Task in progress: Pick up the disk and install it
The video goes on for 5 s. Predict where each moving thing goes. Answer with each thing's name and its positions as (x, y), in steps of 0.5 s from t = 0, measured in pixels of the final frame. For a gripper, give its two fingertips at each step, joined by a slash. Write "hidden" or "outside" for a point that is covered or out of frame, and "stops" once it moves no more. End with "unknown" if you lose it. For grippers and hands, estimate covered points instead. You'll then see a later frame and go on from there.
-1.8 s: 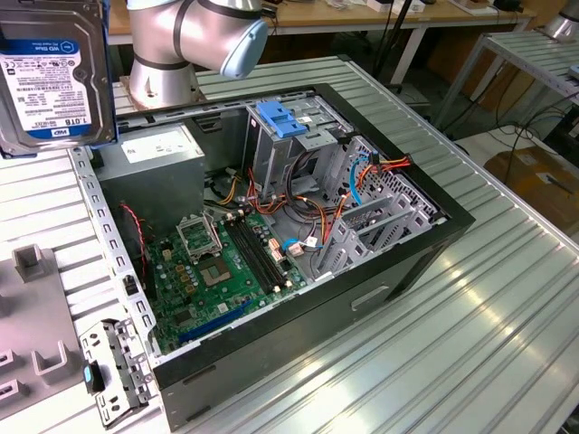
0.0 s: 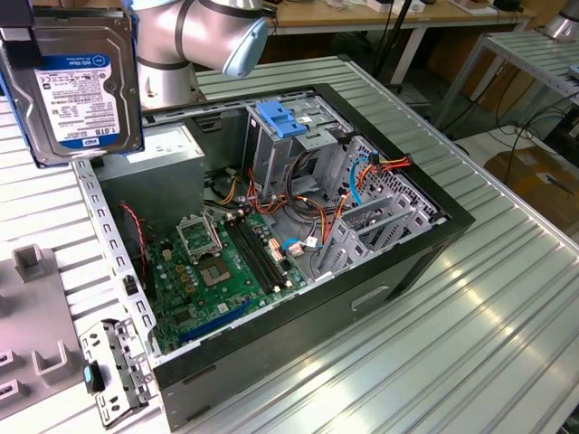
hard disk in blue caddy: (74, 89) (95, 87) (116, 86) (137, 84) (157, 83) (164, 85) (170, 89) (179, 94) (185, 95) (191, 95) (196, 96)
gripper: (28, 50)/(32, 67) (45, 51)/(50, 67) (74, 51)/(80, 66) (99, 50)/(106, 65) (122, 50)/(130, 64) (133, 52)/(141, 67) (139, 58)/(147, 73) (147, 62)/(156, 77) (165, 64)/(174, 78) stops

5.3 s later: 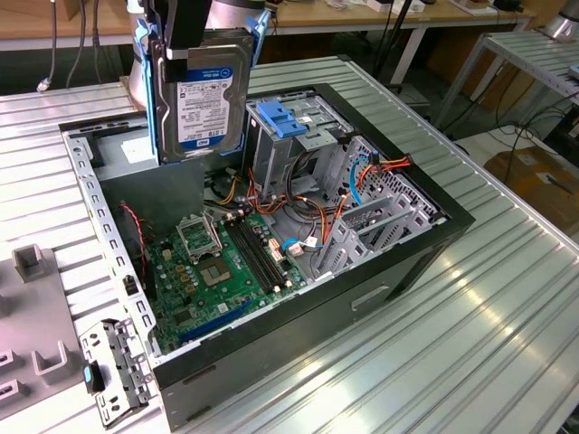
hard disk in blue caddy: (199, 96) (205, 103) (213, 114) (223, 126) (234, 130) (247, 131) (261, 129) (275, 127) (286, 124) (289, 125) (291, 128)
gripper: (170, 65)/(179, 80) (173, 70)/(182, 85) (182, 82)/(191, 98) (191, 96)/(202, 112) (200, 101)/(211, 118) (219, 101)/(231, 117) (235, 99)/(247, 115) (249, 97)/(261, 113) (263, 95)/(275, 111) stops

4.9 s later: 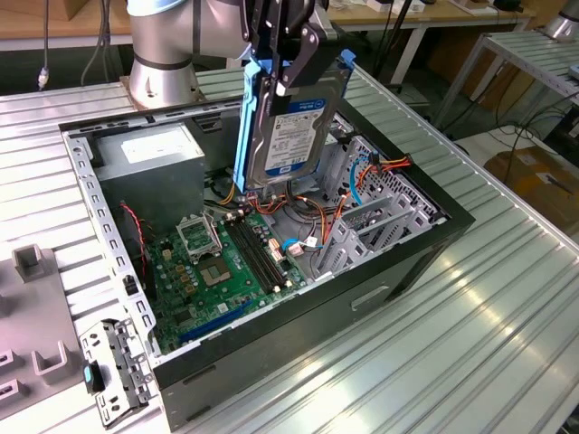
hard disk in blue caddy: (289, 126) (299, 137) (309, 147) (326, 148) (343, 150) (359, 152) (372, 157) (375, 161) (378, 163) (381, 164) (394, 162)
gripper: (265, 95)/(278, 111) (274, 106)/(287, 122) (286, 119)/(300, 137) (304, 125)/(319, 143) (325, 124)/(341, 141) (342, 124)/(358, 140) (355, 128)/(371, 144) (361, 134)/(378, 151) (361, 134)/(378, 151) (365, 136)/(381, 153) (381, 135)/(397, 151)

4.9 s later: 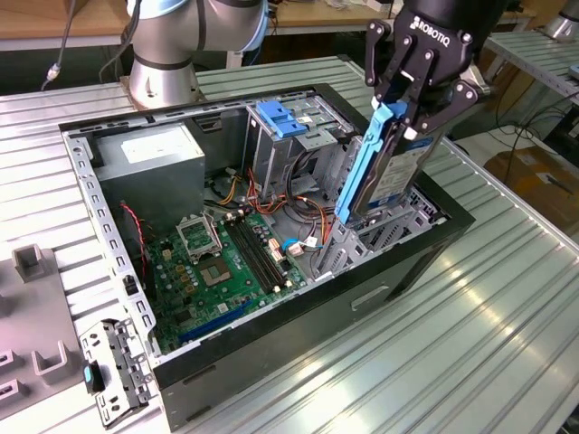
hard disk in blue caddy: (394, 162) (397, 161) (400, 161) (399, 164) (398, 167) (397, 169) (397, 170) (395, 174) stops
gripper: (379, 135)/(395, 151) (387, 135)/(404, 150) (389, 135)/(405, 150) (387, 138)/(404, 153) (386, 141)/(403, 156) (386, 143)/(402, 159) (386, 145)/(402, 160) (385, 147)/(401, 162) stops

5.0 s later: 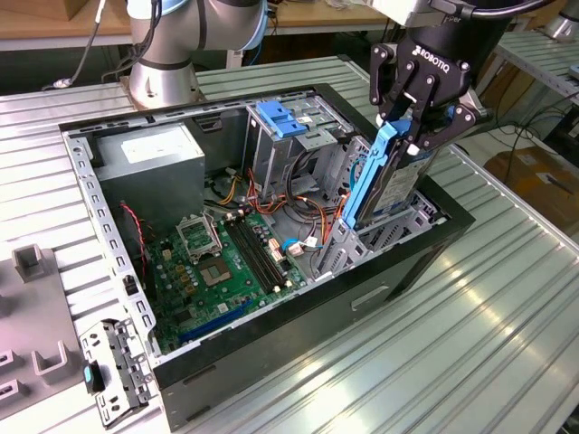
hard disk in blue caddy: (394, 176) (387, 191) (379, 205) (372, 220) (364, 234) stops
gripper: (384, 149)/(400, 164) (382, 152)/(398, 167) (382, 153)/(397, 168) (382, 153)/(397, 168) (380, 151)/(399, 170) (375, 155)/(398, 177) (373, 163)/(393, 183) (375, 176)/(382, 184) (375, 187)/(375, 188) (371, 194)/(372, 195) (371, 195)/(371, 195)

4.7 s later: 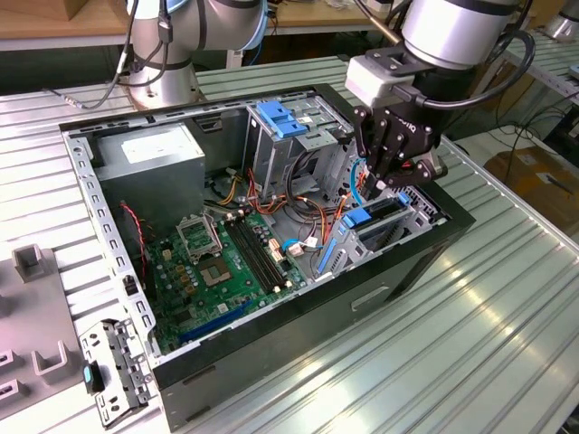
gripper: (371, 195)/(372, 195) (371, 195)/(371, 195) (371, 195)/(371, 195) (372, 195)/(372, 195) (374, 194)/(374, 194) (376, 193)/(376, 194) (377, 193)/(378, 193) (379, 192)/(379, 192) stops

